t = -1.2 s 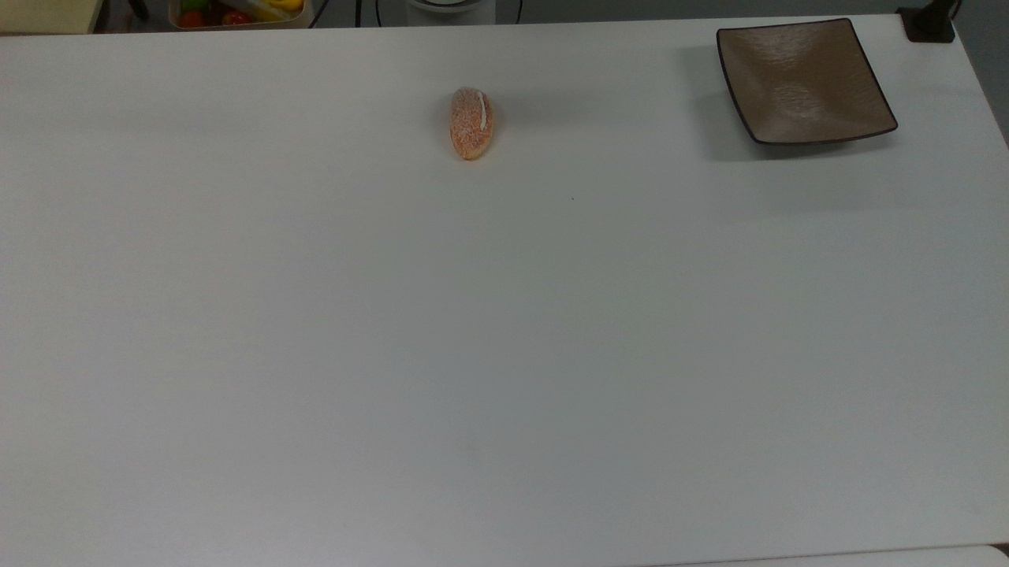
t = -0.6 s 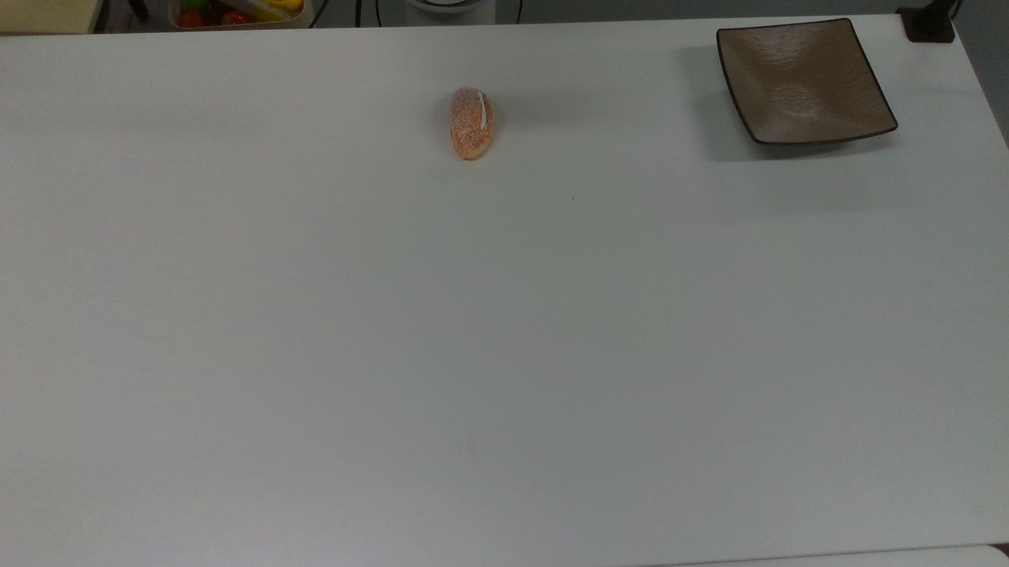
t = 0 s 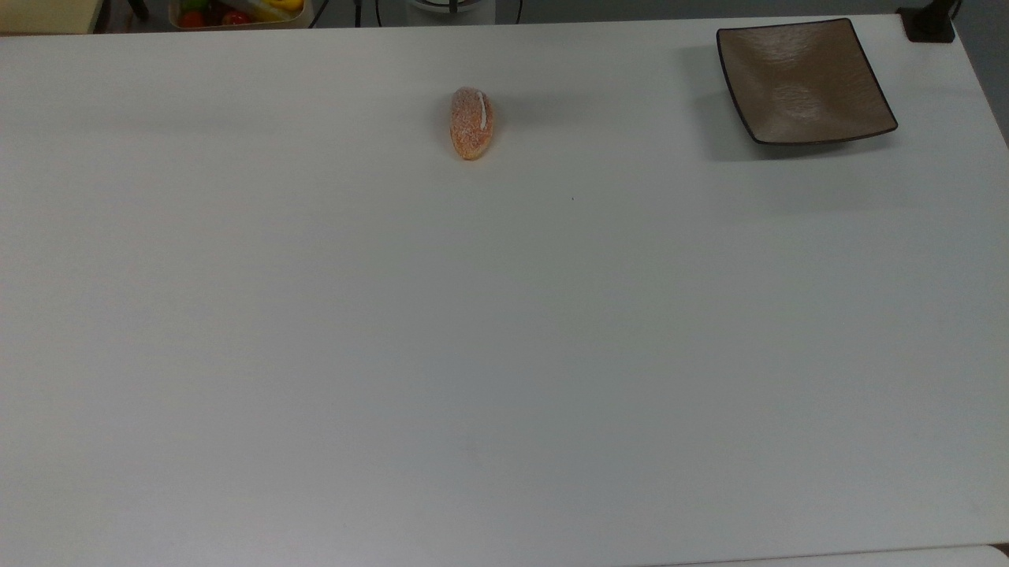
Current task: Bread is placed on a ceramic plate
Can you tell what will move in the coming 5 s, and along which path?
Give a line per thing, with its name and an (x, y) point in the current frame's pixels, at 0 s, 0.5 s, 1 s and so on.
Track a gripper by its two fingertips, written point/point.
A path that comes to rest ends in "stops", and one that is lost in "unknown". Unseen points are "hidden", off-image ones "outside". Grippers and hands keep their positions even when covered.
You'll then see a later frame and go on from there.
oval bread roll: (471, 123) (471, 123) (471, 123) (471, 123) (471, 123) (472, 123) (478, 123) (483, 119) (479, 79) (471, 28) (521, 5)
gripper: outside/(449, 6) (389, 2)/(466, 6) (414, 34)/(483, 29) (424, 81)/(488, 76) (440, 101)/(501, 94) (449, 120)/(509, 112) (461, 124)/(505, 117) (474, 123)/(491, 121) (470, 80)/(489, 78) (460, 20)/(482, 17) outside

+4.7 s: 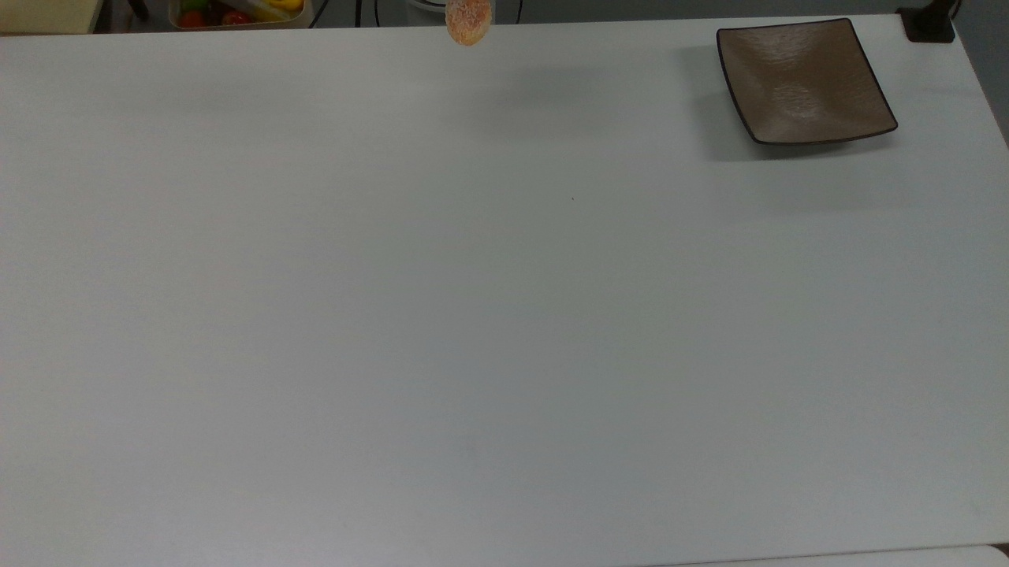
oval bread roll: (468, 9) (551, 2) (688, 4) (780, 28) (800, 68) (804, 92) stops
gripper: (456, 7)/(479, 4) outside outside (768, 25)/(788, 18) (779, 76)/(800, 69) (781, 95)/(815, 83) (769, 99)/(828, 79) (786, 86)/(852, 65) (700, 1)/outside outside outside

